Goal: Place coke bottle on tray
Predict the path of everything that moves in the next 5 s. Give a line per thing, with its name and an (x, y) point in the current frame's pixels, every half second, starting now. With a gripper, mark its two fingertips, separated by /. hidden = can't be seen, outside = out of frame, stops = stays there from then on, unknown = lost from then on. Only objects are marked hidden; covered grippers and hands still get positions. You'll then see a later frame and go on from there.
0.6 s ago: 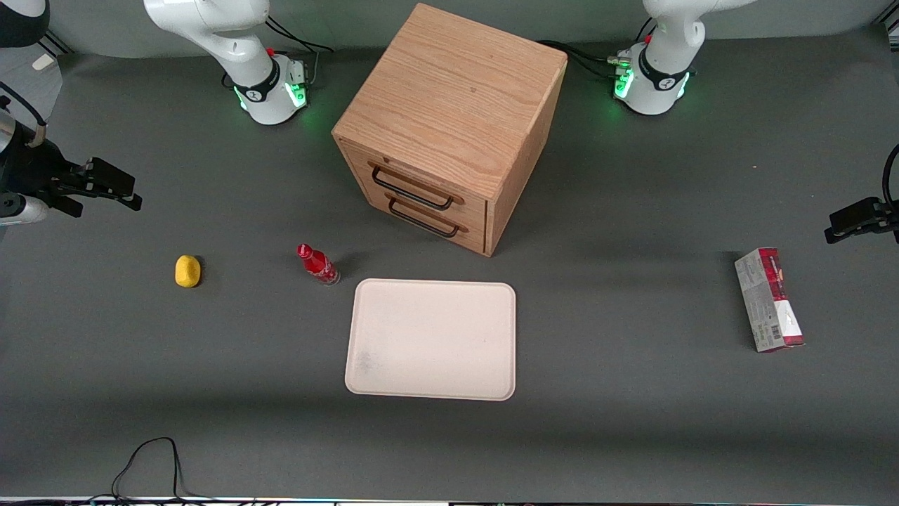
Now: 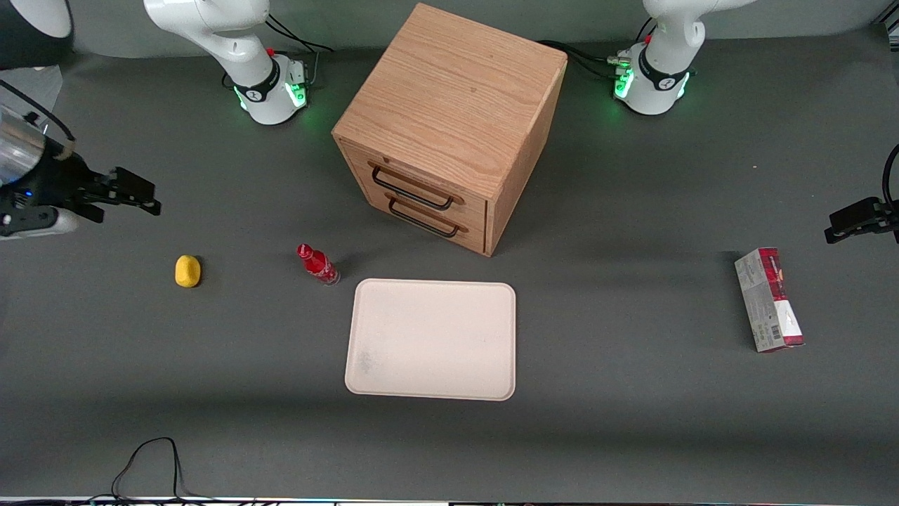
red coke bottle: (319, 264) (319, 264) (319, 264) (319, 264) (319, 264) (316, 265) (293, 269) (243, 260) (236, 266) (294, 308) (352, 350)
gripper: (107, 218)/(159, 211) (239, 241)/(285, 235) (284, 254)/(324, 248) (288, 257)/(327, 252) (295, 261)/(327, 257) (303, 262)/(317, 260) (276, 267)/(292, 265) (210, 251)/(230, 250) (201, 255)/(222, 253) (296, 309)/(315, 308) (356, 351)/(372, 350)

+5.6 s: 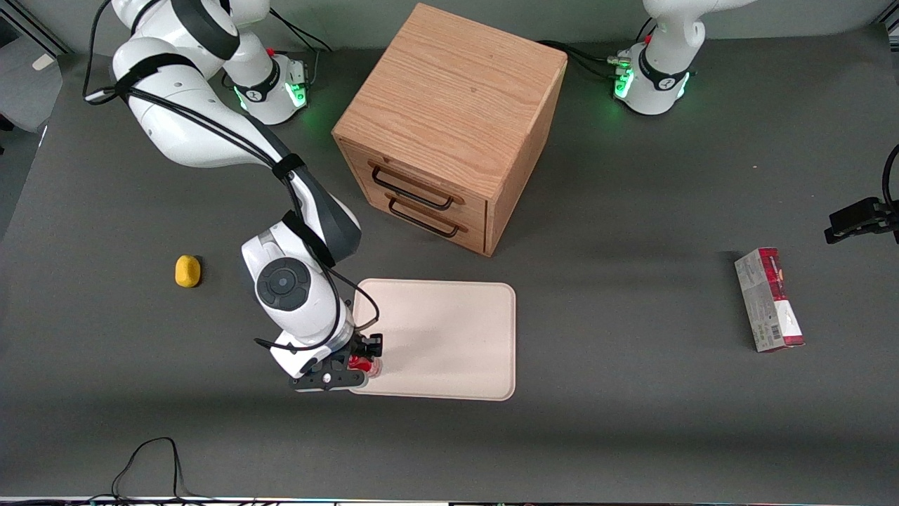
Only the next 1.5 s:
gripper: (347, 360)/(371, 358) (328, 361)/(373, 357) (240, 330)/(290, 323) (100, 239)/(154, 233)

